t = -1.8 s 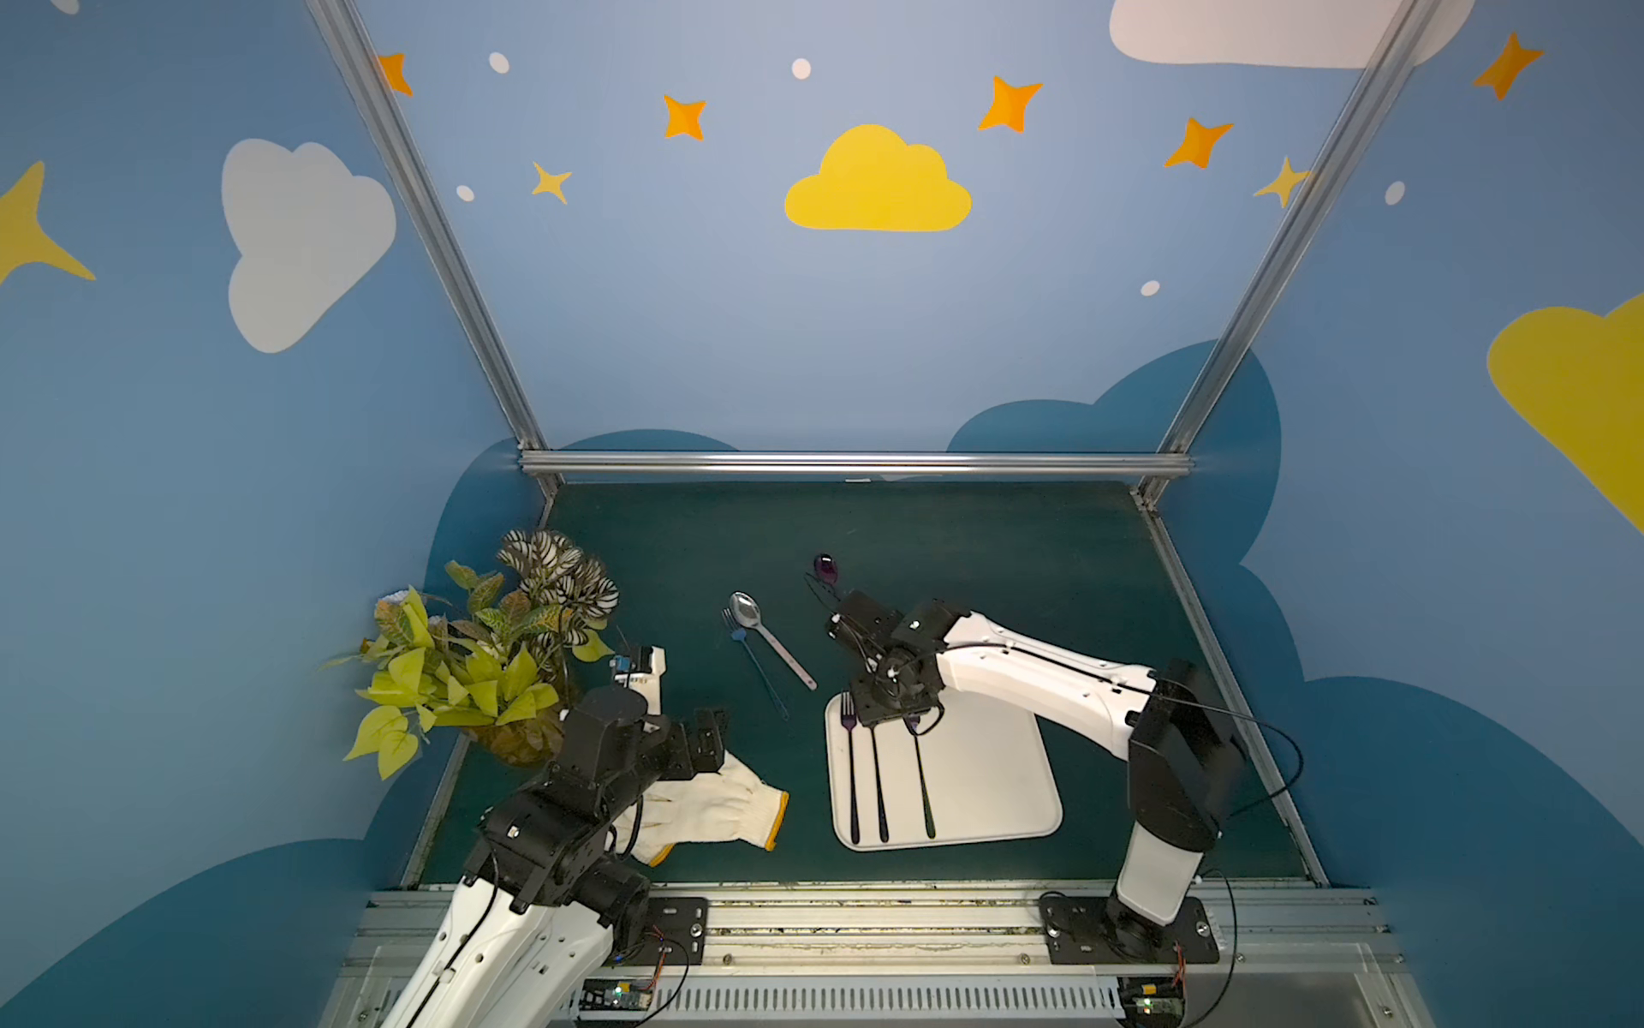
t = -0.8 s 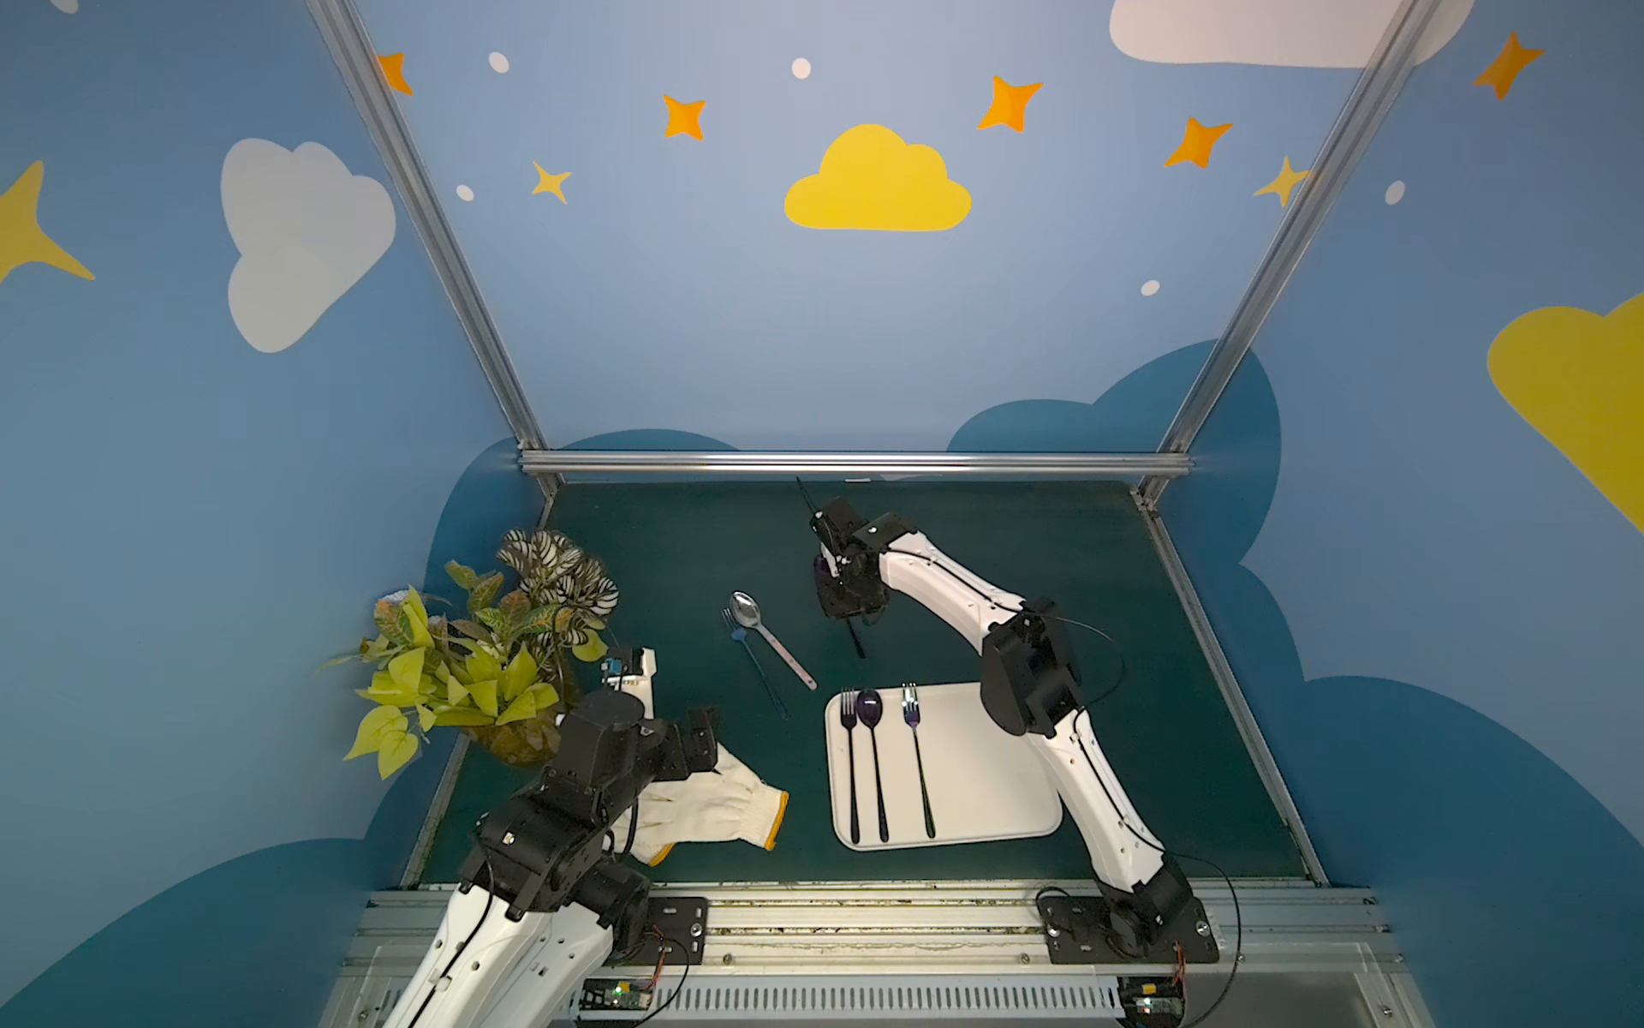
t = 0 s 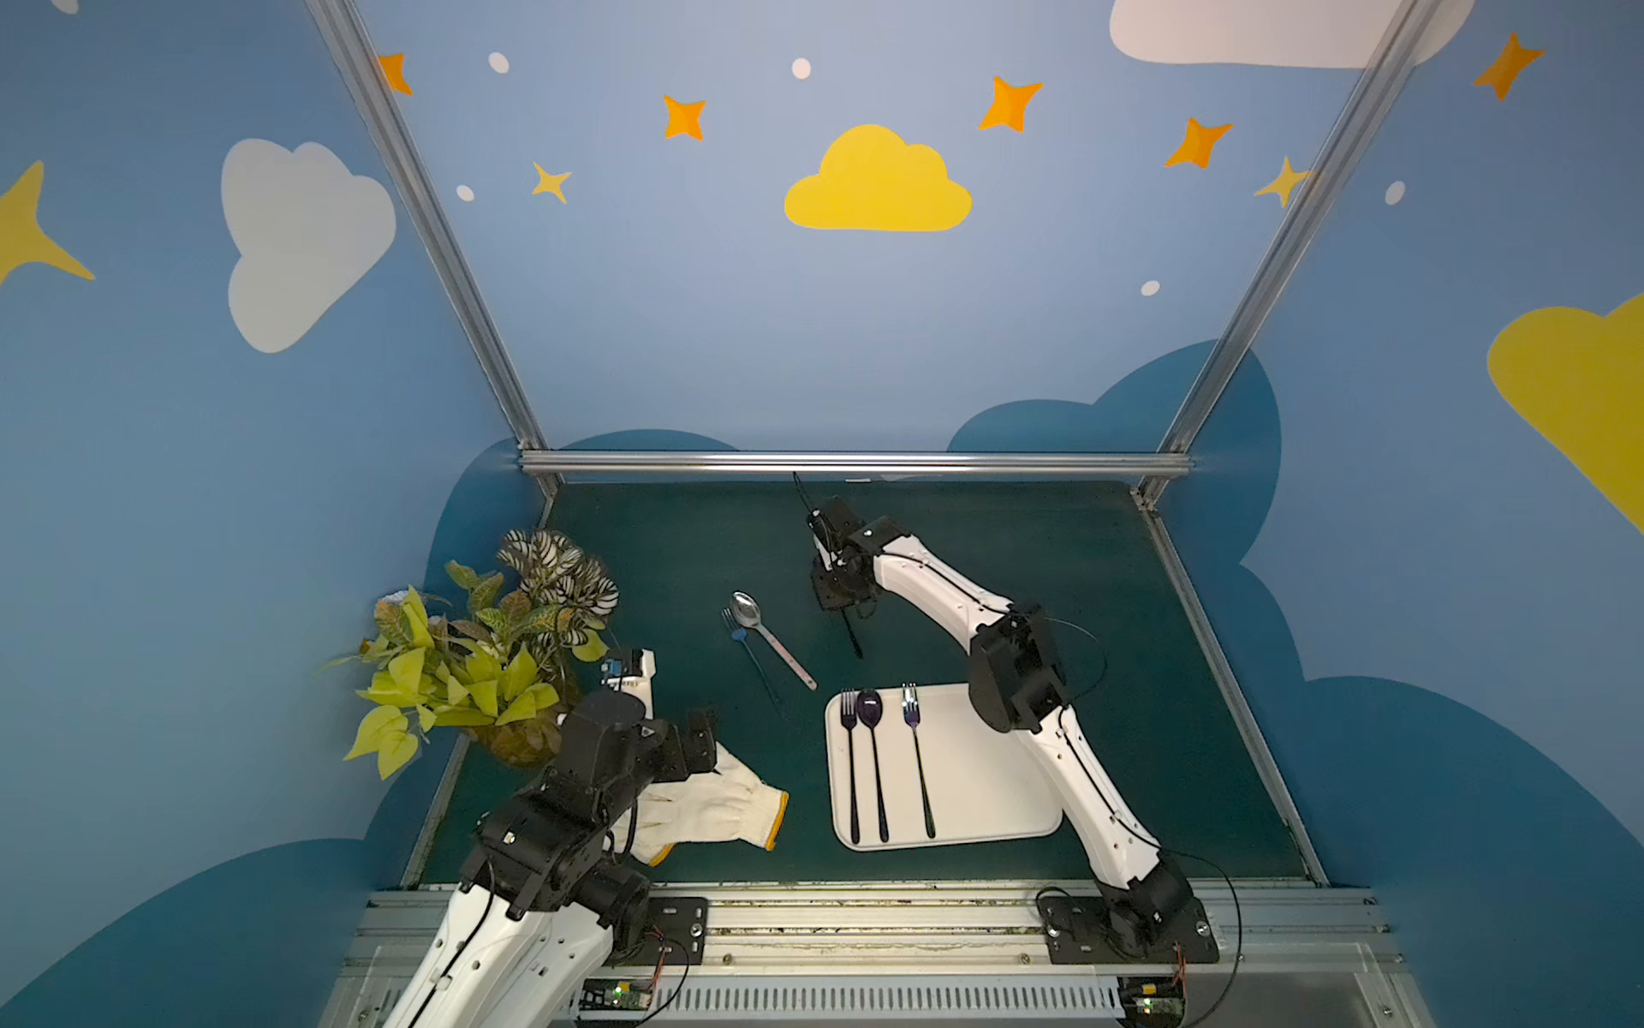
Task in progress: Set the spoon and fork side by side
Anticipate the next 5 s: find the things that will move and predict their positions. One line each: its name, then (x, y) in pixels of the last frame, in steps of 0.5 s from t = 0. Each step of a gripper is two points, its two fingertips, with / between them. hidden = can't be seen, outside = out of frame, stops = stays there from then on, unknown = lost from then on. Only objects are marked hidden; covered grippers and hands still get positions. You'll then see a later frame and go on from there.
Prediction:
dark purple spoon: (840, 604) (848, 596) (940, 587) (969, 624) (981, 738) (962, 757) stops
robot's right gripper: (830, 598)/(841, 595) (845, 589)/(846, 589) (937, 578)/(938, 578) (970, 609)/(971, 609) (979, 743)/(979, 743) (941, 732)/(941, 732) (955, 747)/(955, 747) (946, 754)/(949, 753) (951, 736)/(973, 733) (954, 760)/(973, 758) (956, 757)/(962, 756)

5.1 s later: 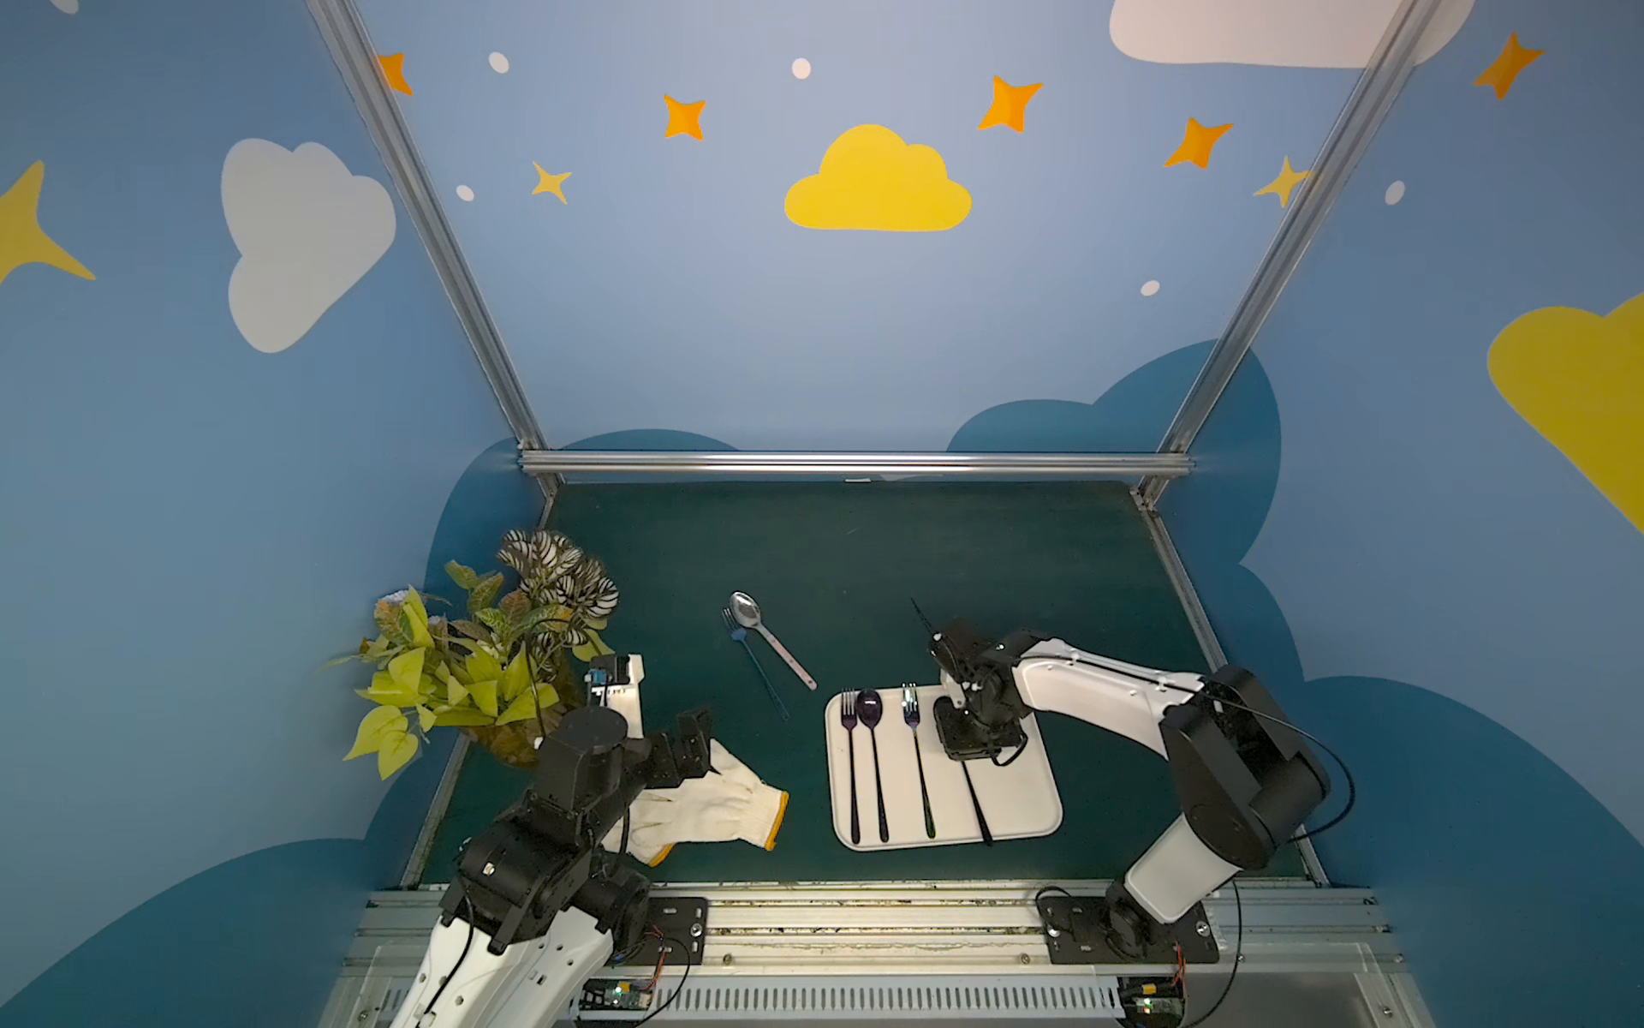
robot's left gripper: (638, 715)/(707, 710) (637, 715)/(706, 710) (637, 715)/(706, 710) (637, 715)/(706, 710) (639, 716)/(708, 710) (645, 714)/(714, 705) (718, 707)/(779, 692) (737, 683)/(774, 668) (743, 669)/(771, 655) (750, 665)/(756, 662) (742, 675)/(743, 675)
robot's right gripper: (956, 756)/(961, 755) (949, 747)/(951, 747) (939, 744)/(942, 745) (933, 740)/(942, 740) (931, 713)/(965, 709) (869, 647)/(899, 634) (901, 634)/(927, 629) (1009, 633)/(1034, 638) stops

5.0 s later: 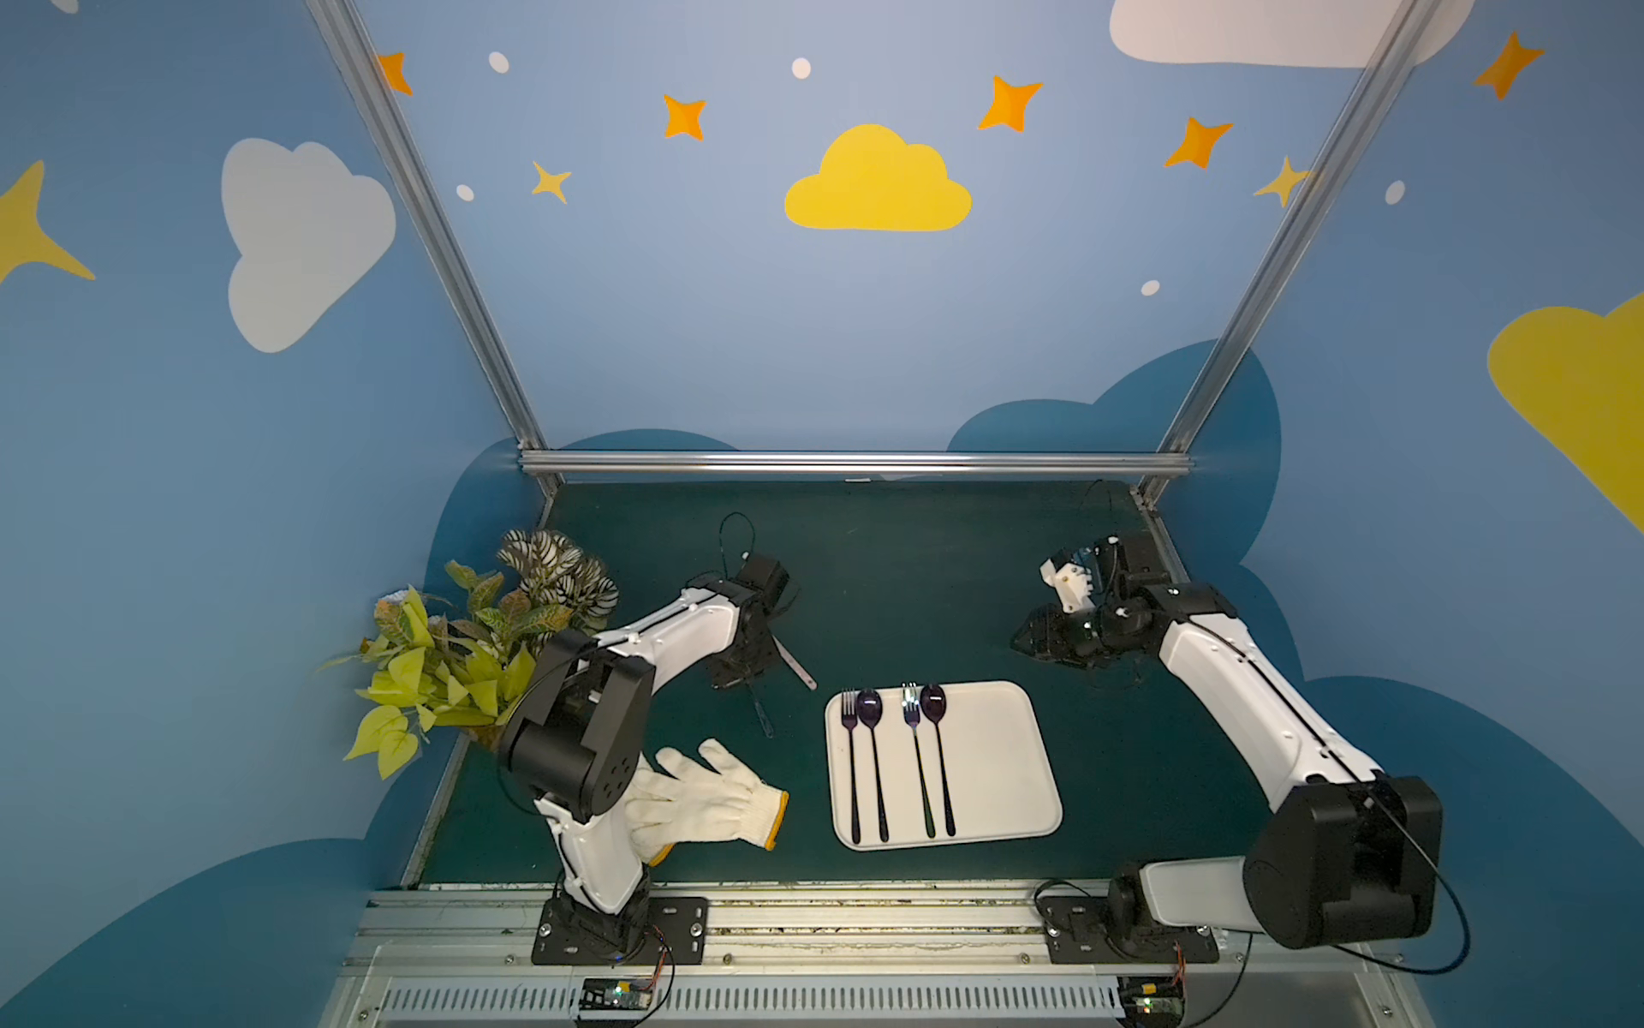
blue fork: (748, 678) (843, 702) (963, 753) (982, 751) stops
robot's left gripper: (742, 675)/(743, 675) (838, 683)/(839, 683) (966, 738)/(967, 738) (996, 741)/(997, 741) (985, 739)/(986, 738) (979, 746)/(979, 746) (978, 747)/(985, 746) (971, 744)/(997, 741) (888, 657)/(938, 649) (752, 653)/(789, 634) (763, 657)/(789, 643)
robot's right gripper: (1014, 643)/(1034, 648) (1047, 635)/(1067, 643) (1091, 631)/(1110, 644) (1088, 633)/(1107, 646) (1086, 635)/(1104, 648) (1086, 635)/(1104, 648) (1086, 635)/(1104, 648) (1085, 635)/(1105, 649) (1081, 634)/(1104, 649) (1066, 641)/(1086, 654) (1061, 646)/(1081, 659)

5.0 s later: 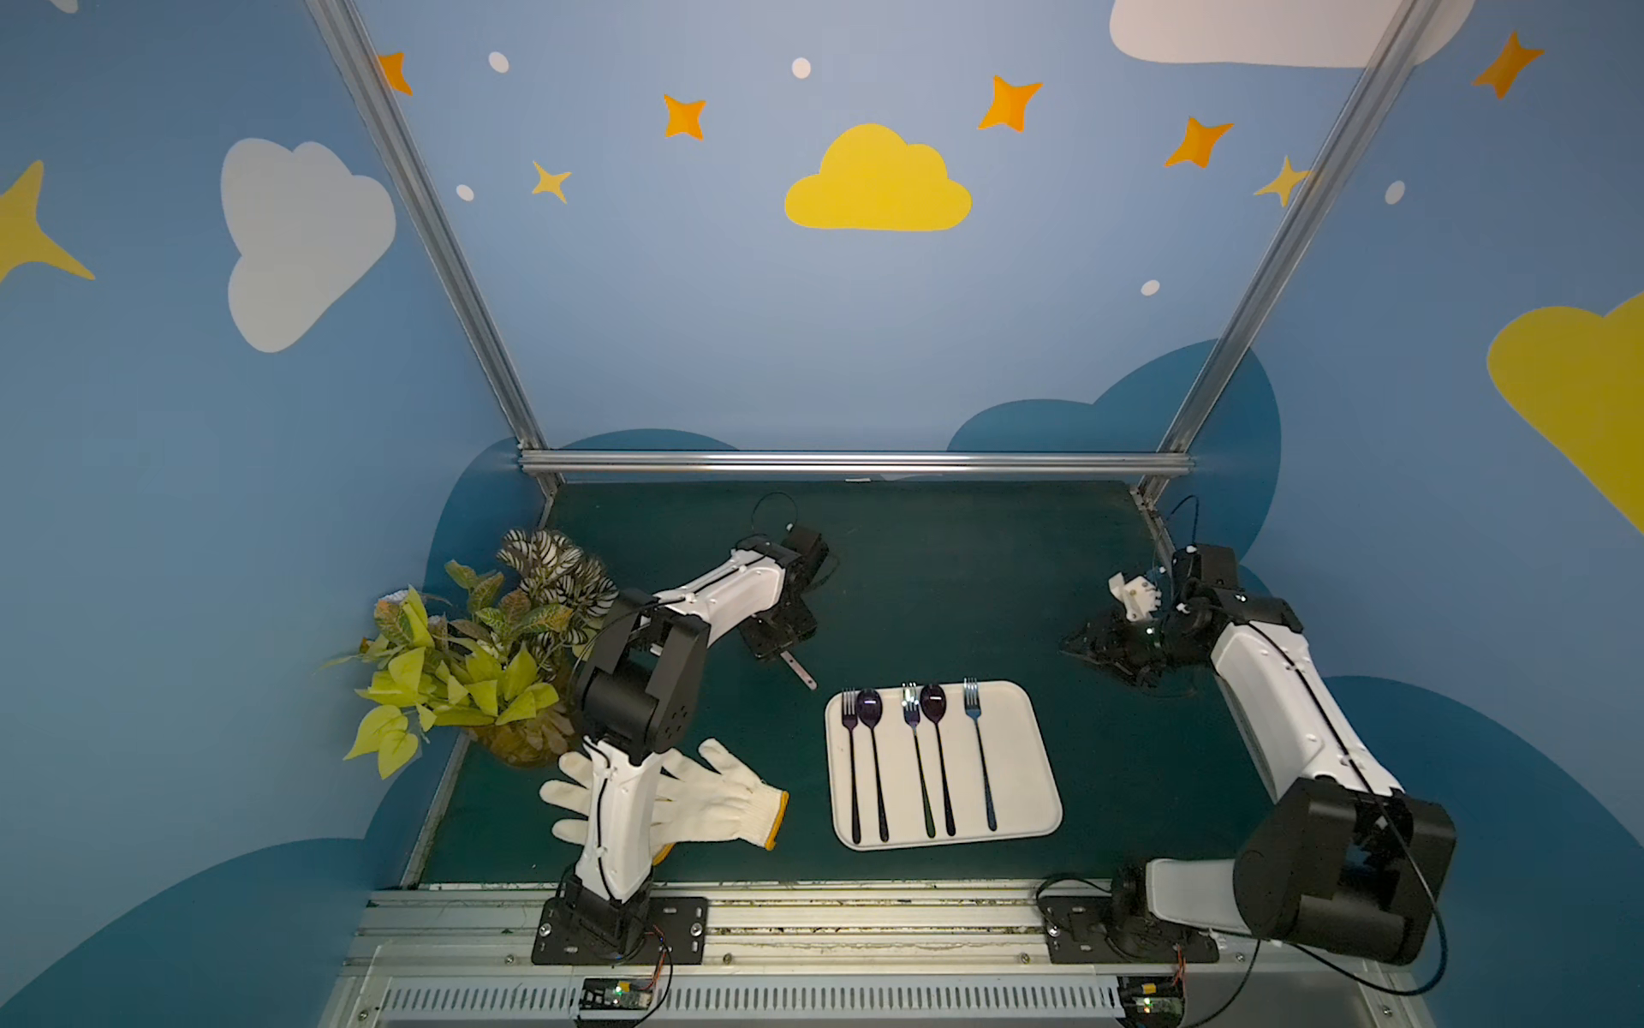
silver spoon with pink handle: (771, 637) (768, 640) (776, 637) (896, 671) (981, 731) (1011, 749) stops
robot's left gripper: (763, 658)/(788, 643) (770, 654)/(779, 649) (776, 645)/(780, 643) (924, 680)/(930, 680) (1010, 756)/(1016, 756) (1011, 747)/(1017, 746) (1003, 755)/(1008, 755) (999, 756)/(1013, 755) (1003, 733)/(1036, 734) (855, 620)/(927, 634) (641, 639)/(706, 644)
robot's right gripper: (1061, 646)/(1081, 659) (1059, 648)/(1077, 660) (1061, 644)/(1078, 656) (1098, 621)/(1118, 636) (1124, 636)/(1143, 656) (1116, 645)/(1134, 665) (1113, 643)/(1130, 662) (1112, 644)/(1129, 664) (1116, 635)/(1140, 660) (1101, 591)/(1148, 619) (1072, 580)/(1130, 586)

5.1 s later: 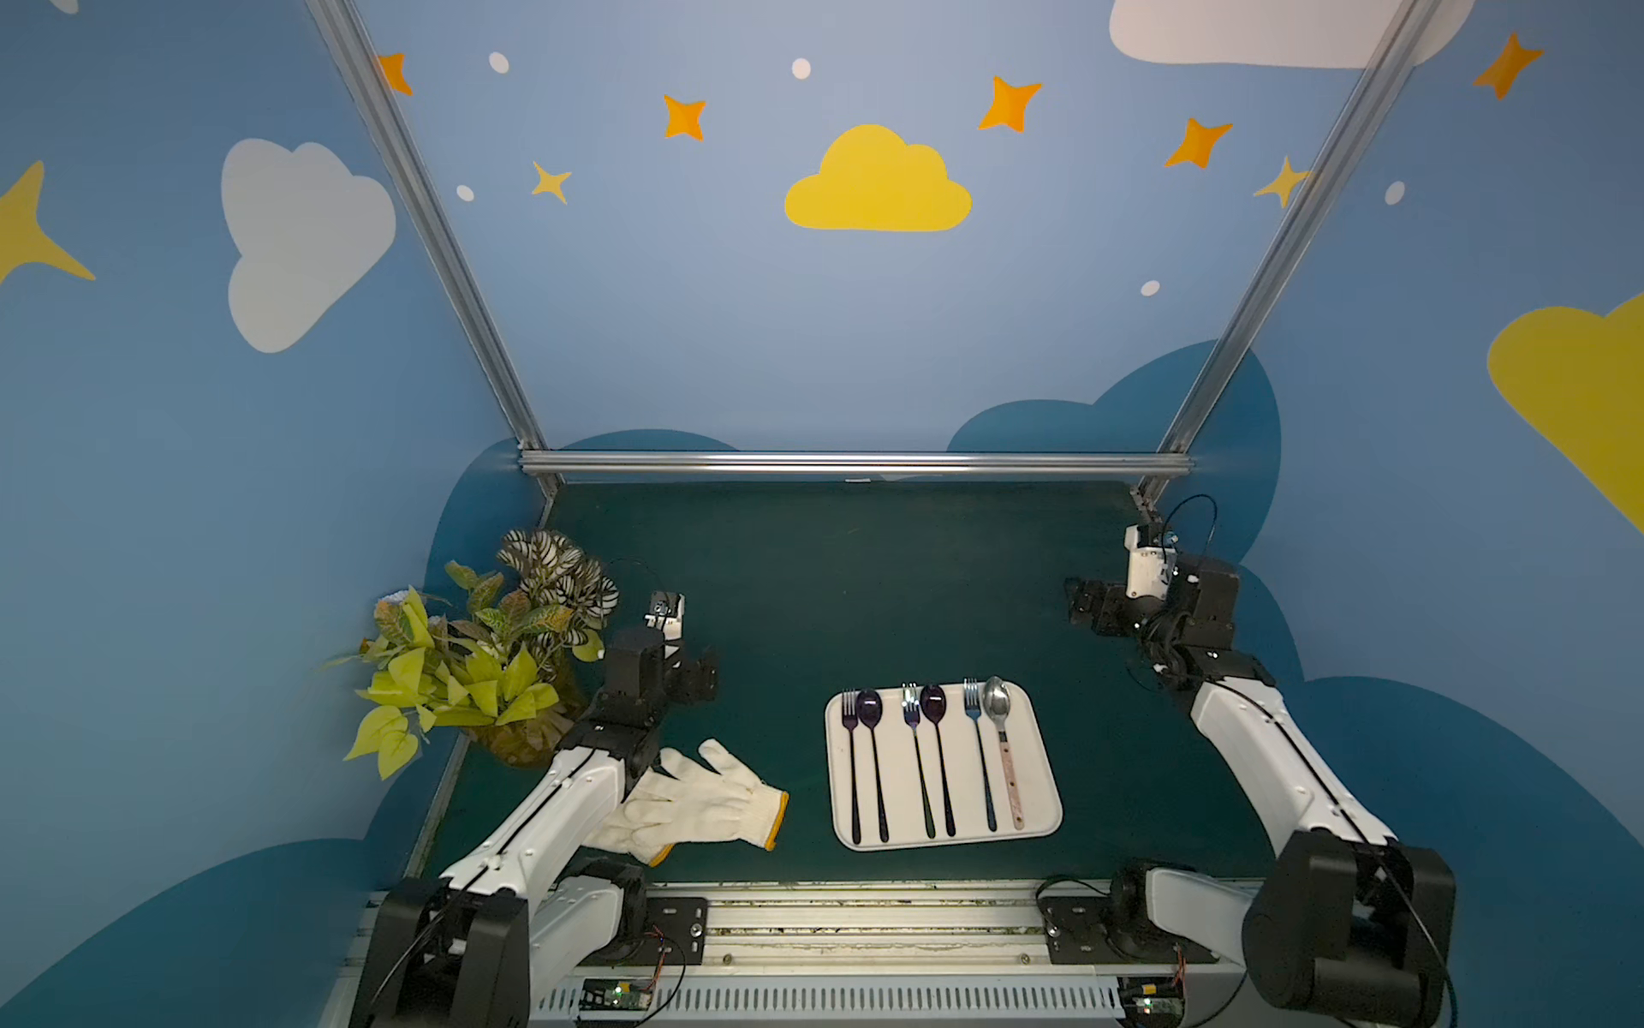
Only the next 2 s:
robot's right gripper: (1070, 581)/(1128, 586) (1052, 603)/(1109, 605) (1060, 592)/(1119, 594) (1053, 622)/(1112, 625) (1055, 621)/(1114, 626)

